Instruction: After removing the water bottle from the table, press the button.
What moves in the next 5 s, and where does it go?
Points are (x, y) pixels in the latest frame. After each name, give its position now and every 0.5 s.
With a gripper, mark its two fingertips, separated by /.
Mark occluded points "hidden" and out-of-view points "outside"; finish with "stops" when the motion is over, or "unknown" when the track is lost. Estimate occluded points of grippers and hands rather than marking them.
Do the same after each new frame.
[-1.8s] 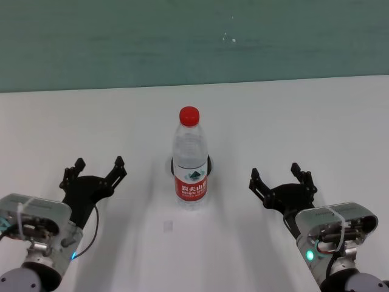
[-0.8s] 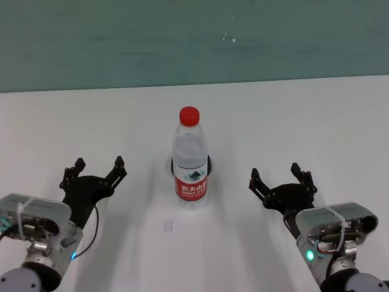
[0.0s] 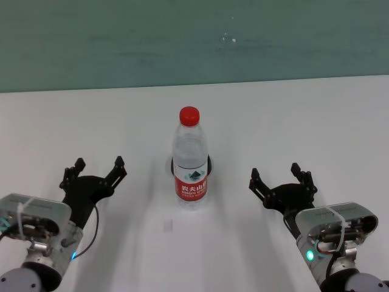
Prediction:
left gripper: (81, 160)/(119, 158) (84, 158)/(122, 156) (94, 152)/(132, 155) (100, 153)/(138, 158) (113, 160)/(152, 167) (131, 163)/(168, 173) (140, 162)/(177, 173) (145, 158)/(182, 169) (150, 155)/(187, 167) (149, 155)/(186, 167) (131, 158)/(169, 168)

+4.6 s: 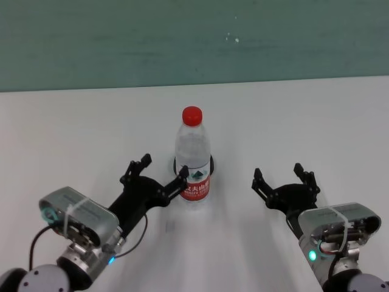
left gripper: (148, 156)/(185, 167) (127, 158)/(165, 169) (103, 153)/(141, 163) (86, 152)/(124, 161) (78, 155)/(116, 164) (71, 158)/(110, 166) (66, 156)/(105, 164) stops
right gripper: (258, 170)/(298, 165) (257, 170)/(297, 165) (257, 170)/(297, 165) (257, 170)/(297, 165) (257, 170)/(297, 165) (257, 170)/(297, 165) (257, 170)/(297, 165) (256, 169)/(296, 164) (245, 161)/(285, 153) (224, 154)/(266, 145) (205, 161)/(246, 150)

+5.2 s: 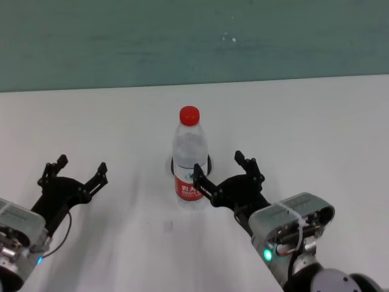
clear water bottle with red cap: (190, 160) (190, 160) (190, 160) (190, 160) (190, 160) (191, 158) (192, 155) (193, 154) stops
right gripper: (197, 165)/(238, 153) (187, 171)/(227, 157) (183, 164)/(223, 150) (183, 162)/(222, 148) (184, 167)/(222, 155) (181, 164)/(219, 152) (179, 161)/(216, 149) (177, 158)/(214, 146) (178, 155)/(213, 144) (180, 155)/(213, 145) (182, 154)/(212, 146)

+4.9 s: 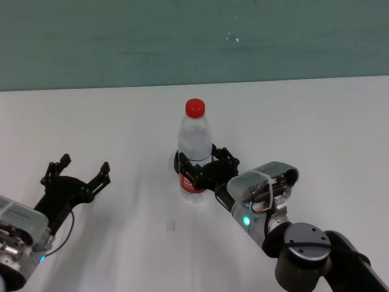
clear water bottle with red cap: (195, 152) (194, 152) (194, 148) (196, 138) (237, 121) (290, 122) (318, 139) (317, 148) (316, 156) (317, 158) (317, 160)
right gripper: (182, 154)/(212, 145) (182, 154)/(211, 146) (182, 150)/(211, 142) (184, 140)/(214, 132) (224, 125)/(255, 119) (275, 123)/(310, 121) (305, 139)/(340, 138) (304, 147)/(338, 147) (303, 155)/(337, 155) (304, 157)/(337, 157) (300, 158)/(340, 155)

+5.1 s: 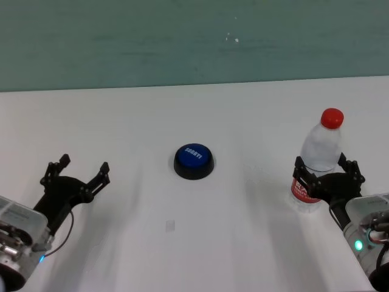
right gripper: (299, 158)/(341, 155) (298, 158)/(342, 154) (295, 159)/(340, 156) (296, 164)/(342, 160) (290, 170)/(336, 167) (266, 170)/(311, 164) (246, 160)/(288, 152) (234, 148)/(273, 136) (224, 139)/(261, 127) (214, 135)/(248, 122) (202, 131)/(236, 118)

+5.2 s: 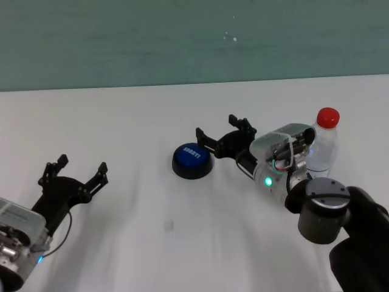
right gripper: (198, 130)/(232, 116) (191, 129)/(223, 116) (184, 131)/(215, 118) (182, 139)/(213, 126) (190, 144)/(222, 132) (195, 150)/(227, 138) (195, 151)/(226, 139) (194, 152)/(226, 141) (194, 154)/(226, 143) stops

